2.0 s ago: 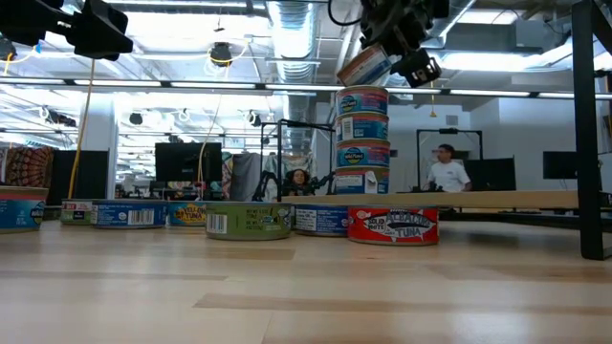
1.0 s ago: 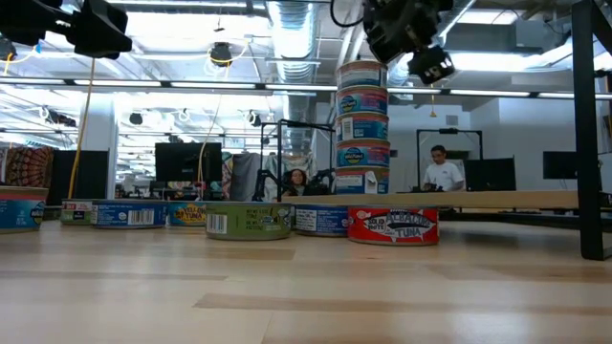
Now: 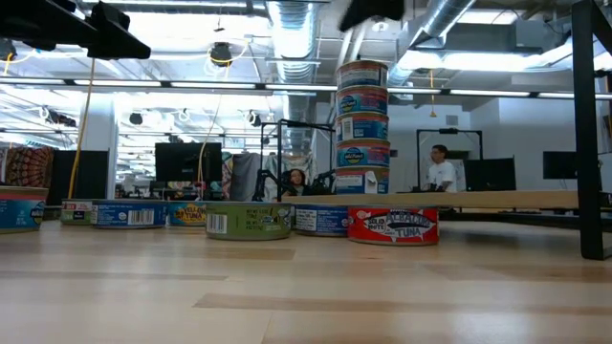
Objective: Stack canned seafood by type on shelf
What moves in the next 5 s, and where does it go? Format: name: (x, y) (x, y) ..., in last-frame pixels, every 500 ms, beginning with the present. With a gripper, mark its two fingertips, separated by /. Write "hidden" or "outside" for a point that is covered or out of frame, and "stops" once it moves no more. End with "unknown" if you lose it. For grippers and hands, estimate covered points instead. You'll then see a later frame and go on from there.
robot's left gripper: (146, 52)/(102, 41) (146, 53)/(102, 41) (146, 53)/(102, 41) (146, 52)/(102, 41) (146, 53)/(102, 41) (146, 53)/(102, 42) (146, 53)/(102, 42) (144, 59)/(100, 51) (137, 82)/(91, 82) (128, 64)/(74, 31) (133, 72)/(93, 30)
robot's right gripper: outside/(333, 31) outside/(287, 32) outside/(270, 6) outside outside/(255, 1) outside/(248, 9) outside/(241, 17) (205, 73)/(234, 100) (208, 73)/(232, 98) (209, 69)/(233, 95) (178, 80)/(205, 101)

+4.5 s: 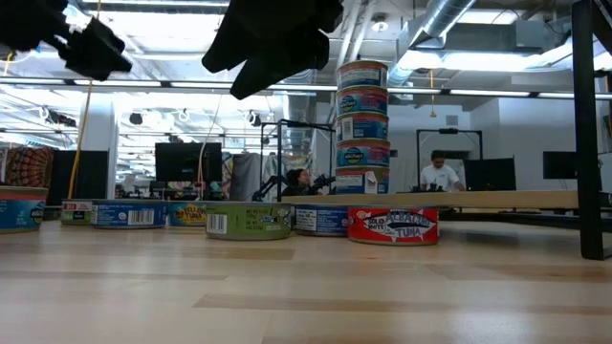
green tuna can: (249, 221) (249, 221) (249, 221) (249, 221) (249, 221) (246, 221) (244, 221) (233, 222) (214, 223) stops
robot's left gripper: (128, 64)/(74, 31) (133, 72)/(93, 30) (165, 86)/(152, 63) (170, 81)/(158, 59) (170, 82)/(158, 61) (170, 82)/(159, 61) (170, 83)/(159, 62) (164, 87)/(150, 58) (167, 169)/(165, 150) (174, 197)/(170, 179) (163, 199)/(139, 186)
robot's right gripper: (209, 69)/(233, 95) (178, 80)/(205, 101) (220, 135)/(242, 130) (225, 193)/(241, 166) (233, 193)/(247, 163) (243, 226)/(248, 206) (242, 232)/(242, 226) (236, 237)/(236, 234) (225, 232)/(224, 230) (204, 224)/(203, 219) (276, 182)/(273, 166)

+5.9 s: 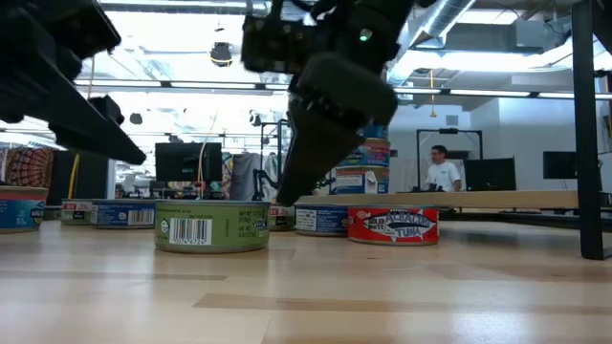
green tuna can: (212, 226) (212, 226) (212, 226) (212, 226) (205, 226) (189, 228) (184, 228) stops
red albacore tuna can: (393, 226) (393, 226) (393, 226) (393, 226) (393, 226) (408, 226) (427, 226) stops
robot's left gripper: (143, 158)/(108, 132) (159, 155)/(130, 135) (179, 177)/(161, 163) (169, 195)/(146, 192) (164, 205)/(134, 201) (177, 155)/(146, 152) (172, 145)/(131, 148) (141, 125)/(72, 112) (127, 79)/(63, 63) (85, 54)/outside (83, 53)/outside
robot's right gripper: (282, 205)/(283, 196) (251, 178)/(260, 183) (262, 202)/(269, 203) (256, 196)/(263, 197) (265, 230)/(272, 226) (283, 247)/(289, 242) (276, 234)/(282, 228) (314, 169)/(312, 165) (404, 191)/(369, 177) (402, 192)/(366, 178) (424, 194)/(371, 182)

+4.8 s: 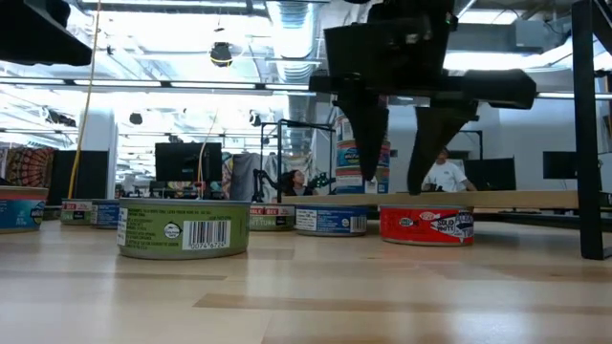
green tuna can: (184, 228) (184, 228) (184, 228) (184, 228) (184, 228) (178, 227) (172, 226) (166, 224) (157, 226) stops
red albacore tuna can: (427, 226) (419, 226) (370, 228) (340, 229) stops
robot's left gripper: (83, 53)/outside (82, 54)/outside (85, 58)/outside (110, 93)/(43, 71) (129, 147)/(91, 121) (148, 194)/(103, 183) (155, 217)/(108, 222) (152, 218)/(97, 227) (127, 229)/(63, 233) (128, 227)/(72, 225) (128, 224)/(70, 222)
robot's right gripper: (414, 194)/(368, 181) (414, 211)/(361, 197) (270, 164)/(234, 132) (309, 126)/(295, 128) (227, 140)/(235, 149) (221, 194)/(215, 175) (229, 199)/(222, 179) (199, 198)/(194, 177) (194, 174)/(205, 170) (210, 195)/(223, 194) (216, 194)/(231, 194)

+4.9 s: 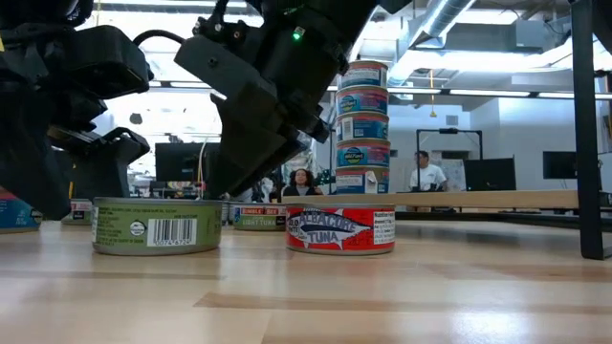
green tuna can: (157, 226) (153, 226) (171, 208) (186, 191) stops
robot's left gripper: (127, 225)/(70, 222) (138, 219)/(89, 219) (150, 202)/(101, 203) (167, 154)/(127, 155) (166, 154)/(128, 160) (156, 158)/(116, 162) (152, 145)/(112, 149) (163, 114)/(119, 112) (182, 109)/(133, 108) (222, 117)/(181, 109) (230, 143)/(184, 136)
robot's right gripper: (216, 194)/(230, 193) (207, 210)/(222, 209) (224, 229)/(236, 227) (242, 242)/(249, 240) (244, 224)/(251, 222) (255, 205)/(262, 202) (253, 156)/(273, 158) (247, 136)/(273, 138) (284, 122)/(301, 124) (330, 118)/(341, 131) (336, 99)/(342, 114)

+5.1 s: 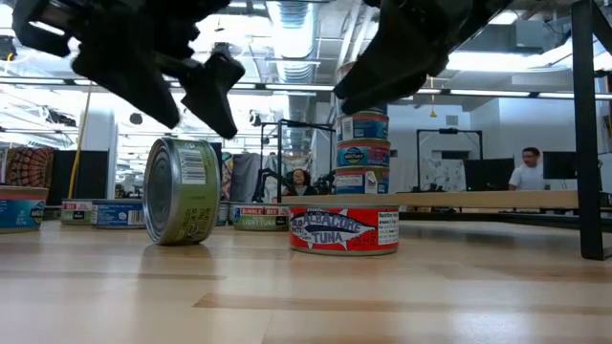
green tuna can: (182, 191) (182, 191) (190, 190) (237, 136) (320, 80) (361, 100) (389, 139) (406, 164) (404, 171) (402, 177) (402, 180)
robot's left gripper: (229, 138)/(178, 131) (217, 142)/(154, 152) (209, 188)/(166, 204) (231, 123)/(214, 135) (326, 63)/(323, 74) (380, 88)/(381, 102) (403, 126)/(403, 143) (402, 139)/(402, 159) (398, 140)/(400, 170) (388, 149)/(391, 172) (324, 137)/(316, 148)
robot's right gripper: (336, 98)/(342, 113) (336, 97)/(342, 112) (337, 99)/(343, 114) (341, 98)/(347, 109) (388, 35)/(388, 55) outside/(408, 10) outside outside outside outside outside

